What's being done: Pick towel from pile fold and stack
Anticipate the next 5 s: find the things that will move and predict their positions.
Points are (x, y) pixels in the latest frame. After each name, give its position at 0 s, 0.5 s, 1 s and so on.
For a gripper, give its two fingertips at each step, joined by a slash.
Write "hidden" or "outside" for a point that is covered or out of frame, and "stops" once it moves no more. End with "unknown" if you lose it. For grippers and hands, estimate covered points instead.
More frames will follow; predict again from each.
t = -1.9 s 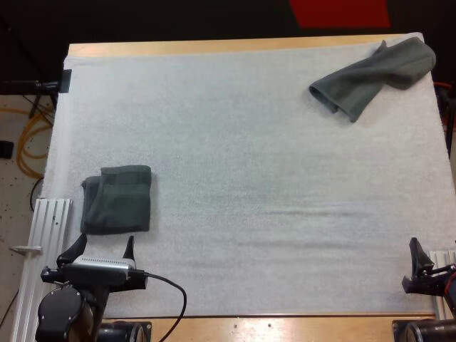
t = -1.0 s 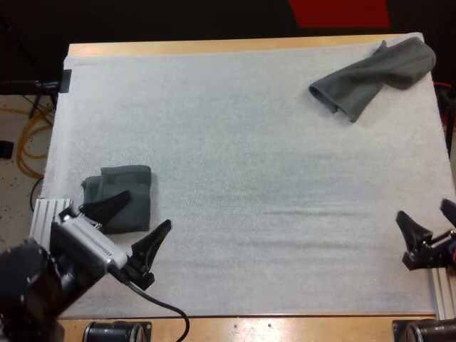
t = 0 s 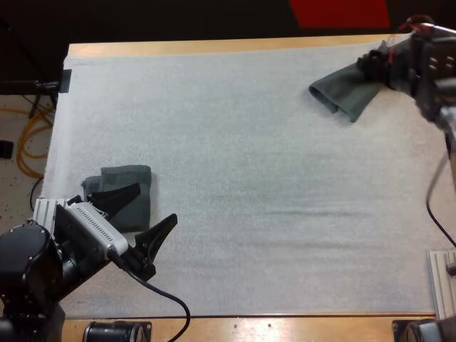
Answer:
dark gray towel: (372, 78) (372, 78) (373, 95) (375, 112) (376, 136) (274, 181) (240, 191) (241, 189) (241, 188) (245, 191) (261, 207)
robot's left gripper: (140, 193)/(171, 218) (142, 198)/(172, 221) (142, 198)/(172, 221) (142, 198)/(172, 221) (143, 206)/(173, 227) (144, 207)/(173, 227) (144, 211)/(174, 231) (145, 226)/(174, 244) (140, 235)/(171, 250) (141, 237)/(173, 251) (141, 228)/(172, 243)
robot's right gripper: (369, 62)/(406, 57) (351, 98)/(380, 101) (358, 99)/(359, 99) (404, 17)/(404, 17) (360, 102)/(361, 102) (243, 164)/(244, 164) (228, 185)/(258, 153) (265, 208)/(296, 181) (266, 190)/(295, 185) (276, 190)/(280, 189) (313, 221)/(314, 221)

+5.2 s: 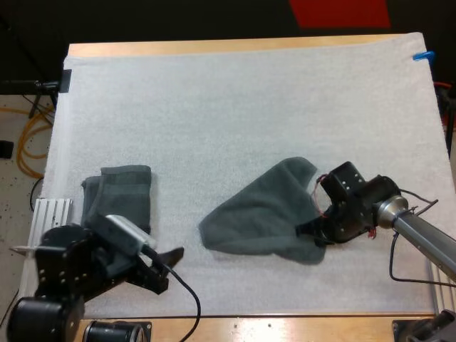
dark gray towel: (270, 217) (270, 217) (270, 216) (272, 214) (275, 213) (280, 222) (273, 236) (259, 213) (256, 206) stops
robot's left gripper: (150, 231)/(180, 247) (186, 240)/(211, 248) (210, 236)/(234, 236) (227, 241)/(238, 239) (239, 216)/(239, 216) (226, 226)/(226, 226) (219, 230)/(219, 230) (234, 185)/(234, 185) (225, 171)/(225, 171) (212, 161)/(222, 161) (166, 178)/(187, 189)
robot's right gripper: (321, 236)/(321, 235) (322, 238)/(323, 238) (322, 231)/(322, 231) (320, 228)/(320, 228) (324, 203)/(325, 203) (341, 212)/(341, 212) (337, 230)/(338, 230) (297, 181)/(297, 181) (307, 169)/(308, 169) (301, 159)/(323, 152) (309, 174)/(309, 174)

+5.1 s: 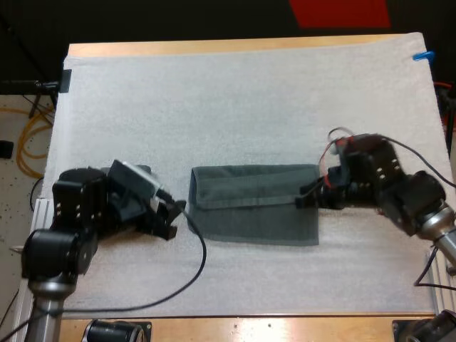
dark gray towel: (255, 204) (255, 204) (255, 204) (255, 201) (254, 195) (254, 195) (254, 195) (254, 194) (252, 189) stops
robot's left gripper: (160, 186)/(186, 198) (155, 207)/(182, 218) (155, 207)/(182, 218) (155, 207)/(182, 218) (155, 207)/(182, 218) (155, 207)/(182, 218) (155, 207)/(182, 218) (155, 207)/(182, 218) (155, 214)/(182, 225) stops
robot's right gripper: (305, 185)/(305, 185) (291, 197)/(291, 197) (280, 202)/(280, 202) (280, 199)/(280, 199) (263, 128)/(263, 128) (254, 121)/(254, 121) (249, 178)/(249, 178) (248, 176)/(248, 176) (225, 112)/(225, 112) (254, 121)/(254, 121) (300, 162)/(300, 162)

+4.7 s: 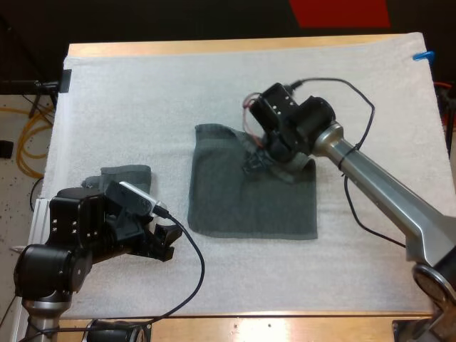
robot's left gripper: (155, 214)/(182, 225) (155, 214)/(182, 225) (155, 214)/(182, 225) (155, 214)/(182, 225) (155, 214)/(182, 224) (148, 218)/(180, 229) (147, 225)/(180, 234) (147, 225)/(180, 234) (147, 225)/(180, 234) (147, 225)/(180, 234) (164, 220)/(194, 223)
robot's right gripper: (274, 147)/(274, 147) (305, 175)/(305, 175) (296, 162)/(296, 162) (297, 99)/(297, 99) (312, 95)/(348, 77) (349, 144)/(397, 123) (338, 218)/(378, 208) (305, 224)/(335, 222) (291, 220)/(316, 222) (310, 219)/(312, 219) (311, 218)/(311, 218)

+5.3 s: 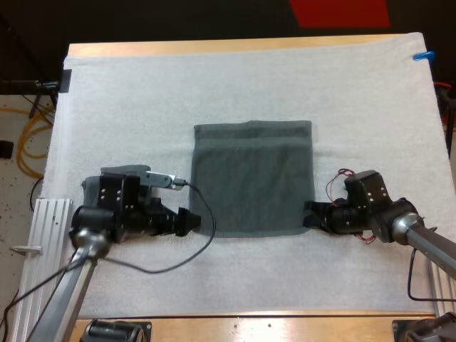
robot's left gripper: (174, 212)/(202, 212) (193, 215)/(216, 212) (205, 217)/(224, 212) (205, 219)/(220, 215) (211, 219)/(211, 219) (204, 228)/(204, 228) (209, 199)/(209, 199) (215, 183)/(215, 183) (206, 171)/(206, 171) (202, 163)/(207, 160) (197, 118)/(212, 116)
robot's right gripper: (310, 219)/(310, 219) (309, 219)/(310, 219) (309, 220)/(310, 220) (309, 220)/(310, 220) (309, 219)/(309, 219) (317, 220)/(317, 220) (308, 195)/(308, 195) (323, 168)/(323, 168) (320, 157)/(320, 157) (311, 149)/(316, 152) (307, 116)/(321, 114)

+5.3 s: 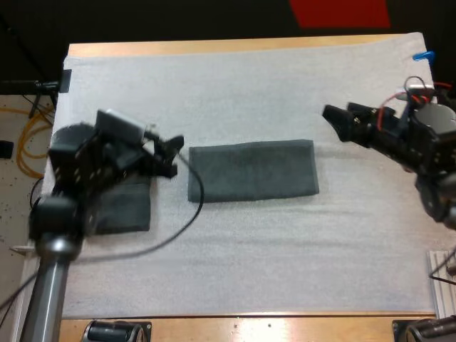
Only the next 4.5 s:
dark gray towel: (254, 171) (254, 171) (254, 171) (254, 171) (254, 171) (261, 171) (272, 172) (283, 172) stops
robot's left gripper: (161, 127)/(186, 134) (142, 194)/(175, 205) (144, 191)/(178, 200) (144, 191)/(178, 199) (146, 192)/(179, 200) (148, 193)/(180, 201) (148, 193)/(180, 201) (150, 196)/(182, 204) stops
robot's right gripper: (328, 113)/(353, 102) (359, 162)/(390, 152) (338, 155)/(364, 150) (316, 162)/(335, 161) (299, 166)/(316, 167) (305, 170)/(306, 170) (359, 159)/(359, 159) (317, 160)/(317, 160) (281, 169)/(281, 169) (257, 168)/(276, 166)

